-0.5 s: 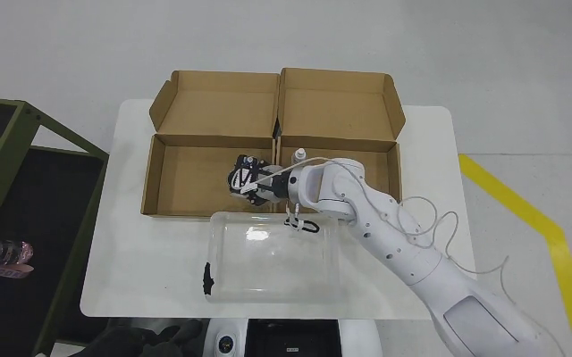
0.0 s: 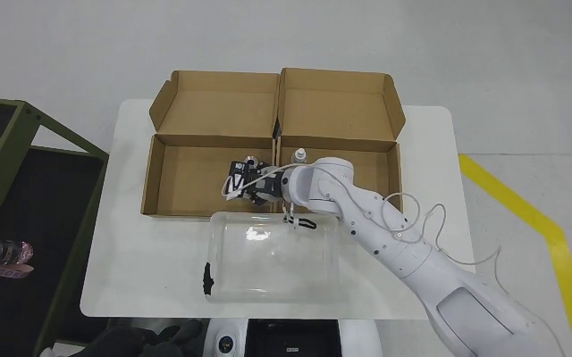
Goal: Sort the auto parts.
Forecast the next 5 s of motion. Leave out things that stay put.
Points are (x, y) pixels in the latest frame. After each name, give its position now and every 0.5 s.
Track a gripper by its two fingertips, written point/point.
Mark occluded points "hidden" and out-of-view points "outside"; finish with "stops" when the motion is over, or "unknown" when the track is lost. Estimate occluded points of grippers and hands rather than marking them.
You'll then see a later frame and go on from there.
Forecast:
robot's right gripper: (238, 194)/(243, 171) (243, 194)/(247, 173) (244, 197)/(248, 174) (241, 198)/(247, 165) (228, 193)/(236, 154) (243, 204)/(256, 157) (280, 223)/(300, 176) (328, 219)/(362, 174) (371, 222)/(420, 180) (381, 230)/(431, 189) (382, 229)/(433, 188)

